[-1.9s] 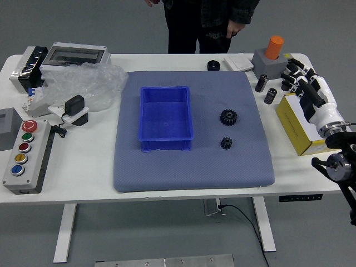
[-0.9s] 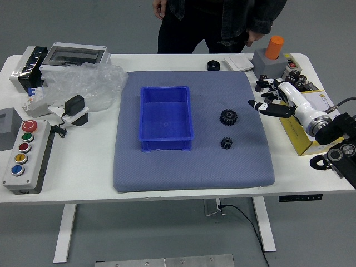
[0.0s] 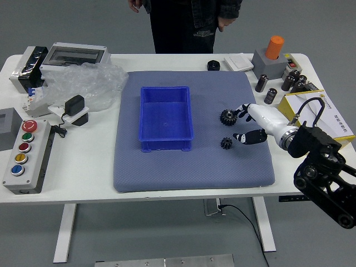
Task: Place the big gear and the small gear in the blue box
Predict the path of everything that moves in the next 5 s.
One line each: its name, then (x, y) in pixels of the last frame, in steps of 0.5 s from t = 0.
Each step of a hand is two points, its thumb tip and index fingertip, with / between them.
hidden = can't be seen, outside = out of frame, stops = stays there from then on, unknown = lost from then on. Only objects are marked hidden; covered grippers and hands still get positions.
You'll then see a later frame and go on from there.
white and black robot hand: (234, 135)/(234, 113) (229, 145)/(225, 121) (228, 149)/(224, 129) (226, 149)/(224, 131) (226, 149)/(224, 135) (225, 149)/(223, 135) (227, 150)/(225, 138) (226, 149)/(224, 137) (226, 149)/(223, 136) (229, 138)/(225, 118) (229, 136)/(225, 119)
human hand on the left: (139, 8)/(137, 13) (140, 12)/(138, 18) (141, 13)/(140, 18) (141, 14)/(140, 20) (142, 14)/(140, 20) stops
human hand on the right: (221, 31)/(220, 28) (218, 41)/(219, 38) (220, 47)/(220, 44) (222, 48)/(222, 45) stops

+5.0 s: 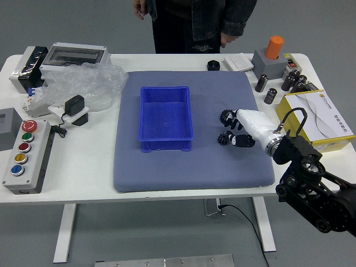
small black gear: (224, 139) (224, 139) (224, 139) (224, 140) (224, 139) (223, 131) (218, 103) (190, 100) (170, 114) hidden (179, 130)
white and black robot hand: (229, 136)/(225, 119) (226, 141)/(224, 122) (224, 144)/(223, 127) (223, 146)/(221, 133) (223, 145)/(221, 134) (224, 137)/(221, 125) (218, 112)/(216, 97) (191, 109)/(188, 93) (171, 123)/(168, 107) (162, 128)/(165, 97) (182, 112)/(187, 79)

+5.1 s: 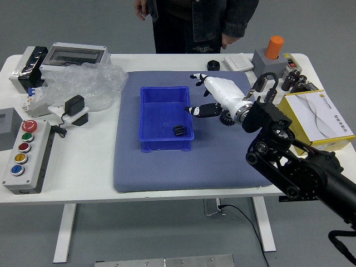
big black gear: (229, 117) (229, 117) (228, 117) (228, 117) (229, 117) (229, 117) (229, 117) (229, 117) (229, 117) (228, 111) (221, 90)
white and black robot hand: (186, 109)/(190, 77) (213, 108)/(218, 85) (230, 117)/(234, 97) (228, 117)/(234, 99) (220, 109)/(227, 91) (219, 116)/(226, 98) (221, 121)/(226, 104) (224, 124)/(227, 108) (224, 123)/(227, 107) (223, 117)/(226, 101) (216, 98)/(219, 82)

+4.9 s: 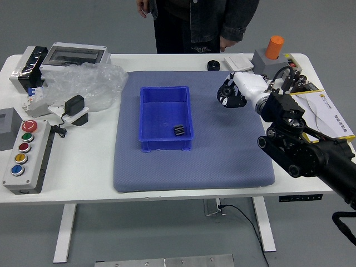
big black gear: (226, 92) (187, 78) (161, 99) (157, 120) (156, 124) stops
white and black robot hand: (221, 100)/(224, 84) (182, 87)/(183, 68) (158, 107)/(158, 88) (157, 111)/(163, 77) (175, 94)/(187, 61) (206, 81)/(219, 60) (233, 70)/(243, 56) (252, 63)/(260, 52) (254, 62)/(261, 53) (253, 62)/(259, 54) (252, 62)/(256, 55)
human hand on the right: (222, 51)/(224, 48) (214, 52)/(217, 50) (216, 52)/(219, 49) (219, 51)/(221, 48) (198, 50)/(196, 46) (92, 22)/(88, 18) outside outside outside outside outside

